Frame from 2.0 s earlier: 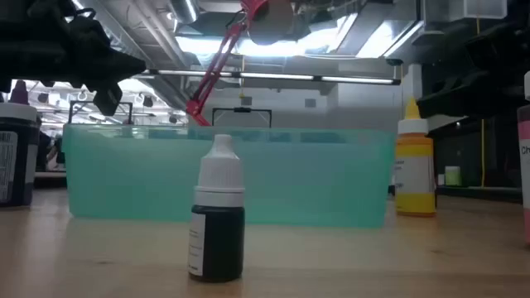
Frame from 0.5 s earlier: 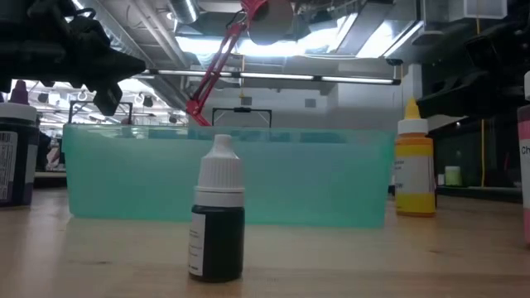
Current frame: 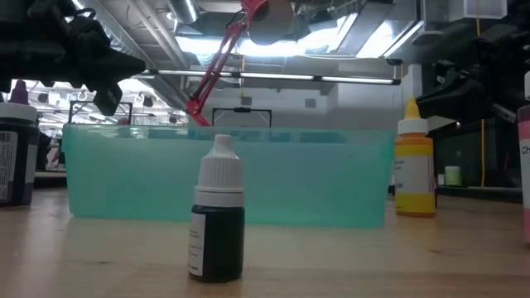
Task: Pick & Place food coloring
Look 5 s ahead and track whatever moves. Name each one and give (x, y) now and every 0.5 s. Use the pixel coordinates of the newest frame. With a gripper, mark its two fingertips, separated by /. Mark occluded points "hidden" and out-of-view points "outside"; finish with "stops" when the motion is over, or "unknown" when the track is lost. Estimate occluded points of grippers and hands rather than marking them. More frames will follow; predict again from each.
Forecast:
robot's left gripper: (146, 68)/(145, 67) (146, 67)/(146, 66) (149, 66)/(149, 65) (157, 44)/(156, 42) (173, 26)/(175, 23) (177, 72)/(179, 67) (184, 132)/(187, 130) (188, 161)/(191, 161) (191, 168)/(193, 168) (214, 112)/(217, 107) (196, 41)/(197, 29)
robot's right gripper: (412, 109)/(409, 106) (415, 100)/(412, 98) (414, 36)/(411, 40) (415, 14)/(412, 19) outside outside outside/(410, 2) outside/(410, 2) outside/(410, 2) (409, 1)/(407, 6) (407, 4)/(405, 8)

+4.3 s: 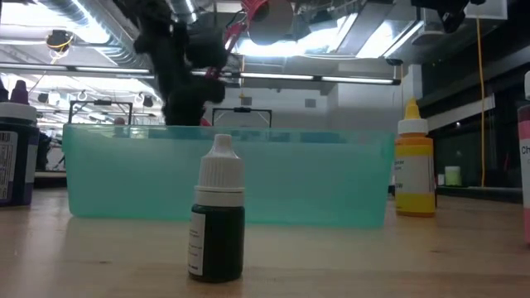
blue-capped food coloring bottle: hidden hidden hidden (171, 103) (175, 125) (179, 147) (178, 152) stops
robot's left gripper: (197, 155)/(200, 153) (204, 56)/(206, 46) (192, 44)/(188, 29) (180, 122)/(175, 115) (174, 165)/(169, 163) (191, 150)/(187, 145) (152, 92)/(145, 81) (26, 22)/outside outside outside (28, 148)/(8, 132)
robot's right gripper: outside/(409, 3) (407, 4)/(405, 8) (407, 4)/(405, 8) (407, 4)/(405, 8) (407, 4)/(405, 8) (406, 6)/(404, 9) (404, 10)/(403, 13) stops

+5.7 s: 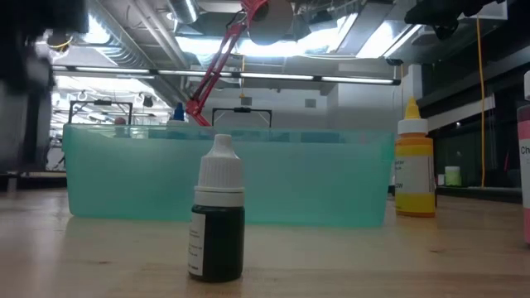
purple-capped food coloring bottle: (24, 112) (168, 17) (232, 65) (296, 113) (312, 150) (314, 158) stops
robot's left gripper: (38, 109)/(26, 92) (175, 23)/(173, 3) (287, 71)/(284, 58) (314, 108)/(310, 98) (316, 158)/(311, 154) (317, 154)/(311, 148) (267, 93)/(255, 79) (176, 68)/(168, 52) (110, 139)/(108, 132) (107, 167)/(105, 161) (115, 178)/(113, 174)
robot's right gripper: (405, 18)/(404, 21) (405, 18)/(404, 21) (405, 18)/(404, 21) (406, 18)/(404, 21) (405, 19)/(403, 22) (403, 23)/(401, 26) (403, 23)/(401, 27) (403, 24)/(402, 27) (401, 29)/(399, 31) stops

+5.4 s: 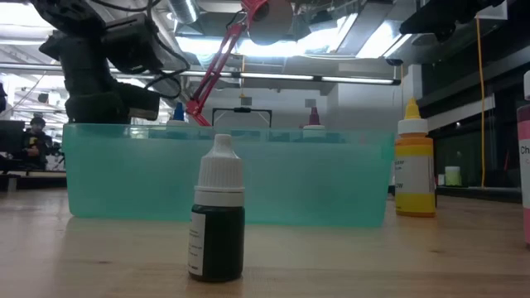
small dark dropper bottle: hidden hidden hidden (127, 62) (145, 79) (151, 125) (144, 151) (136, 177) (135, 183) stops
robot's left gripper: (120, 184)/(118, 182) (114, 185)/(113, 183) (113, 166)/(112, 163) (141, 41)/(137, 32) (151, 100)/(147, 95) (154, 161)/(149, 159) (147, 176)/(141, 176) (140, 179)/(133, 179) (145, 135)/(136, 123) (22, 26)/outside outside

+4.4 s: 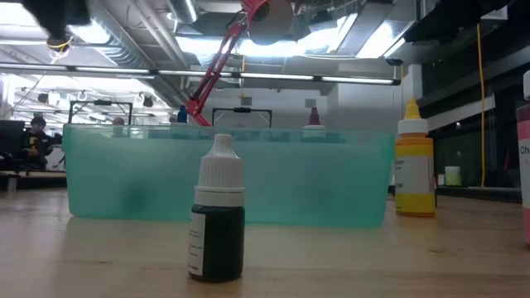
robot's left gripper: (59, 38)/(38, 2) outside outside outside outside outside outside outside outside outside outside

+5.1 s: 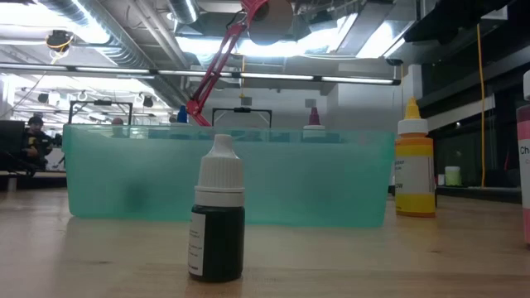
small dark dropper bottle: hidden hidden (60, 27) (181, 37) (196, 95) (178, 149) (167, 183) (165, 187) stops
robot's left gripper: outside outside outside (200, 41)/(199, 34) (191, 106)/(188, 100) (181, 159)/(179, 157) (174, 172)/(170, 170) (190, 95)/(187, 80) (14, 17)/outside outside outside

